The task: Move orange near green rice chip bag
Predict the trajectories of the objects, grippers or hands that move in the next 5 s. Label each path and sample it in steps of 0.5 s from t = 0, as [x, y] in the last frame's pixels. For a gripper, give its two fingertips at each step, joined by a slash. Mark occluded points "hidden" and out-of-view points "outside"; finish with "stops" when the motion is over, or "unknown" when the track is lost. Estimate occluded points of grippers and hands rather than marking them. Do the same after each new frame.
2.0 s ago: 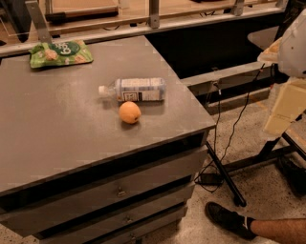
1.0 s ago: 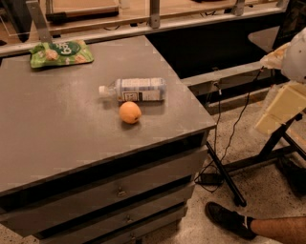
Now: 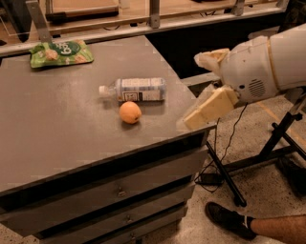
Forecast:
orange: [130, 112] [130, 112] [130, 112] [130, 112] [130, 112] [130, 112] [130, 112] [129, 112] [129, 112] [128, 109] [126, 98]
robot gripper: [179, 126]/[196, 58] [173, 126]/[188, 58] [168, 129]/[185, 61] [159, 132]/[172, 71] [150, 134]/[160, 80] [142, 137]/[149, 87] [136, 138]/[140, 90] [127, 135]/[131, 93] [117, 125]/[120, 101] [116, 118]/[116, 102] [114, 106]/[114, 91]

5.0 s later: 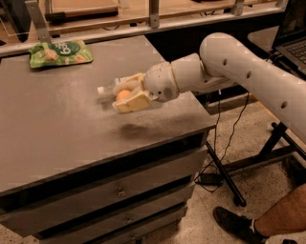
orange: [126, 98] [126, 74] [127, 50] [122, 46] [112, 46] [101, 46] [89, 47] [81, 51] [74, 58] [72, 60] [72, 62]
robot gripper: [114, 106]/[114, 91] [114, 81]/[116, 66] [114, 55]/[119, 42] [109, 49]/[115, 38] [99, 48]/[106, 38] [89, 49]/[95, 38] [76, 49]/[82, 39] [68, 53]/[73, 43] [61, 59]/[67, 49] [59, 61]/[66, 51] [59, 62]/[66, 52]

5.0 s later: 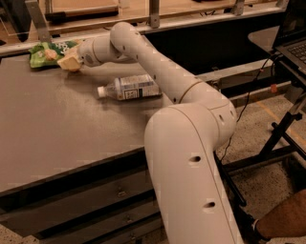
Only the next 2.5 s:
robot gripper: [59, 62]/[66, 52] [57, 66]/[69, 50] [54, 75]/[77, 44] [58, 72]/[83, 41] [69, 63]/[96, 32] [87, 59]/[115, 30]

